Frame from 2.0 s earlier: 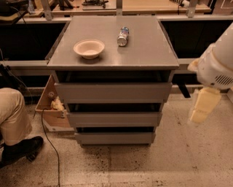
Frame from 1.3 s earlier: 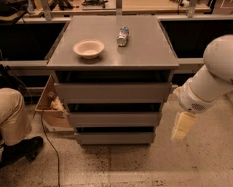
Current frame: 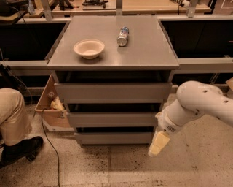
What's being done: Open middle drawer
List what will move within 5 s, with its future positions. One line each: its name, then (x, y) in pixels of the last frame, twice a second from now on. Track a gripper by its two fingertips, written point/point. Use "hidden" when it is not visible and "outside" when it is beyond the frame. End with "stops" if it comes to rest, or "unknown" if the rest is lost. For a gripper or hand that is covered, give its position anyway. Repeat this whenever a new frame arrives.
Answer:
robot gripper: (152, 155)/(156, 116) (143, 155)/(150, 121) (135, 152)/(142, 121) (129, 148)/(137, 119) (128, 143)/(137, 115) (126, 138)/(137, 111) (125, 133)/(136, 109) (124, 130)/(137, 107) (123, 129)/(137, 107) (123, 128)/(136, 108) (125, 126)/(133, 112)

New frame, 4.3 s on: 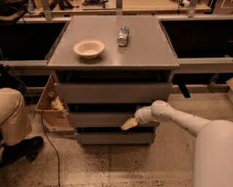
grey drawer: (114, 117) (114, 118) (114, 120) (114, 122) (114, 124) (114, 125) (114, 128) (114, 131) stops
robot gripper: (123, 129)/(137, 107) (124, 127)/(134, 110) (125, 127)/(131, 115) (124, 129)/(129, 119) (123, 135)/(128, 123) (122, 141)/(126, 127) (123, 140)/(124, 134) (124, 144)/(125, 138) (126, 152)/(128, 136) (129, 161)/(132, 132) (133, 157)/(135, 125)

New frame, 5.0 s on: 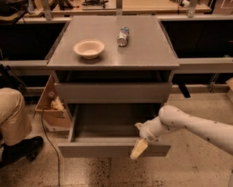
grey drawer: (114, 132) (114, 132) (114, 132) (114, 132) (114, 132) (114, 132) (114, 132) (114, 133) (114, 136) (114, 139) (114, 140)
robot gripper: (133, 157)/(135, 125) (132, 144)/(134, 126) (131, 134)/(132, 127) (130, 129)/(129, 127) (128, 131)/(127, 128) (125, 133)/(124, 131) (122, 140)/(122, 137) (119, 144)/(119, 142) (115, 150)/(114, 147) (110, 154)/(110, 152) (107, 157)/(107, 155)

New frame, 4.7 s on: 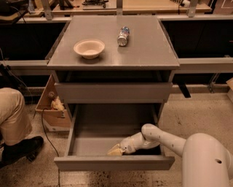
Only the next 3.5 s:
robot gripper: (108, 155)/(108, 153) (107, 158)/(106, 156) (107, 160)/(106, 158) (107, 161)/(107, 159) (109, 159)/(108, 157) (112, 154)/(111, 152) (118, 147)/(117, 144) (123, 142)/(122, 139)

